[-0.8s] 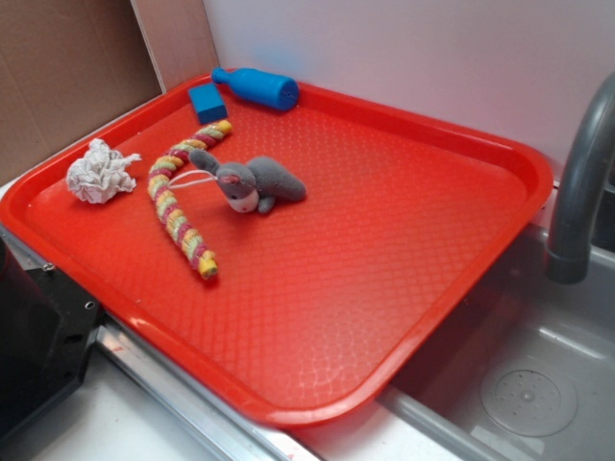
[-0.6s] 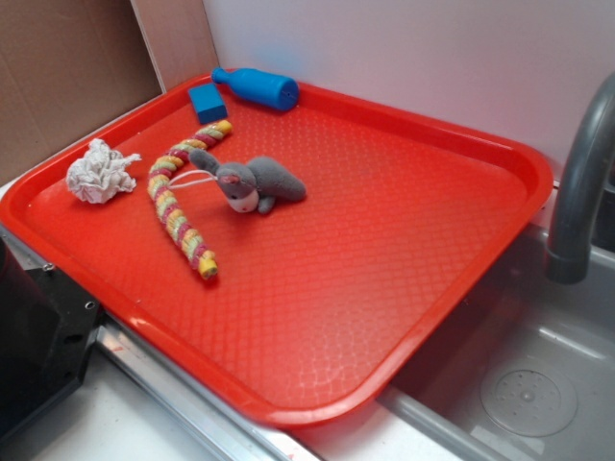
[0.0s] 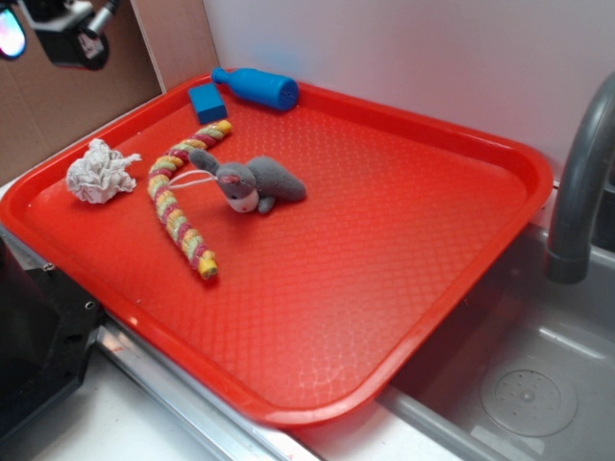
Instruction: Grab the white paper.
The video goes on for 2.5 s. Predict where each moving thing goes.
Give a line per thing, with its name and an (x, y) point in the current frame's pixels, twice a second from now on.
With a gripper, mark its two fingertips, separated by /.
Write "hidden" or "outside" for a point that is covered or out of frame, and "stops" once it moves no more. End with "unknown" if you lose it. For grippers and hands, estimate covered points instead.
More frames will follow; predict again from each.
crumpled white paper: (101, 173) (101, 173) (100, 174) (88, 147) (68, 102) (52, 65)
black robot gripper: (10, 56)/(63, 63) (32, 126)/(89, 129) (63, 168)/(113, 173) (66, 158)/(107, 164) (52, 114)/(82, 120) (40, 79)/(61, 85)

